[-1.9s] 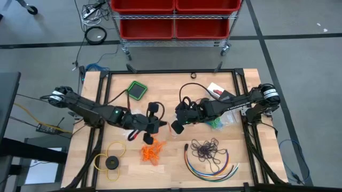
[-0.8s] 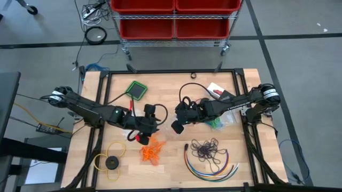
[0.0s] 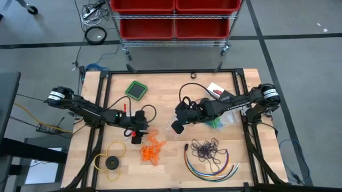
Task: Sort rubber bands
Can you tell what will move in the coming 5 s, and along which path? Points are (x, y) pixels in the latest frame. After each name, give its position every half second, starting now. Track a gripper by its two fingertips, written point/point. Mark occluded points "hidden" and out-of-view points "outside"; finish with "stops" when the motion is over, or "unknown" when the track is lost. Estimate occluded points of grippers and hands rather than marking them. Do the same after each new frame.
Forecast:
orange rubber band: (154, 133) (154, 133) (154, 133) (154, 133) (156, 133) (164, 135) (171, 137) hidden hidden hidden hidden
robot's left gripper: (149, 127)/(148, 134) (151, 126)/(151, 130) (151, 129)/(151, 133) (153, 129)/(153, 129) (158, 128)/(158, 129) (160, 128)/(160, 128) (173, 132)/(173, 132) (173, 123)/(173, 123) (169, 122)/(169, 124) (167, 119)/(166, 127) (150, 131)/(148, 138)

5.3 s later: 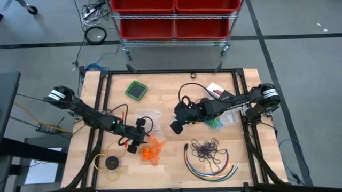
orange rubber band: (152, 140) (152, 140) (153, 134) (161, 133) (168, 131) stops
orange rubber band: (155, 141) (155, 141) (154, 141) (154, 141) (154, 141) hidden (154, 141) (154, 141) (155, 141) (158, 140) (167, 134)
robot's left gripper: (150, 136)/(148, 142) (150, 138)/(149, 141) (149, 132)/(149, 132) (158, 135)/(158, 135) (165, 131)/(165, 131) (168, 120)/(167, 126) (155, 128)/(153, 136) (153, 135)/(150, 142) (155, 137)/(154, 142) (156, 140)/(156, 140) (163, 135)/(163, 136)

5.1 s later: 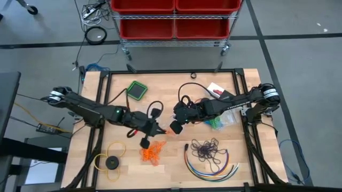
robot's left gripper: (166, 133)/(166, 133) (171, 125)/(170, 129) (163, 124)/(161, 133) (153, 133)/(149, 141) (151, 139)/(149, 145) (153, 139)/(152, 144) (153, 139)/(153, 139) (160, 138)/(160, 138) (155, 135)/(154, 138) (159, 137)/(158, 140) (159, 139)/(159, 140)

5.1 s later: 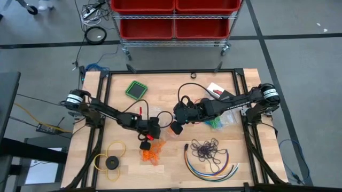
orange rubber band: (144, 150) (144, 150) (144, 150) (144, 150) (144, 150) (144, 150) (145, 150) (146, 148) (153, 140) (161, 138) (165, 133)
robot's left gripper: (159, 138)/(158, 138) (167, 134)/(167, 134) (174, 125)/(174, 125) (174, 125)/(173, 129) (163, 124)/(162, 132) (144, 144)/(140, 151) (143, 145)/(141, 149) (143, 147)/(143, 148) (152, 135)/(152, 135) (158, 135)/(158, 135) (163, 126)/(163, 126)

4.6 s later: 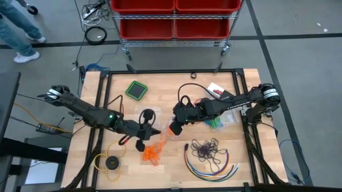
orange rubber band: (162, 138) (166, 132) (168, 130) stops
robot's left gripper: (160, 133)/(160, 133) (164, 125)/(164, 125) (166, 126)/(165, 128) (164, 119)/(162, 128) (147, 141)/(144, 148) (148, 146)/(145, 152) (149, 147)/(147, 152) (147, 150)/(147, 151) (151, 137)/(151, 137) (148, 135)/(147, 138) (152, 141)/(150, 147)

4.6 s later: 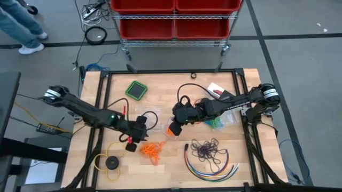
robot's left gripper: (148, 136)/(147, 140) (152, 142)/(150, 148) (152, 144)/(152, 144) (154, 140)/(154, 140) (151, 137)/(150, 139) (154, 143)/(153, 148) (156, 144)/(155, 147) (155, 146)/(155, 146) (157, 141)/(157, 141) (160, 141)/(160, 141) (172, 133)/(172, 133)

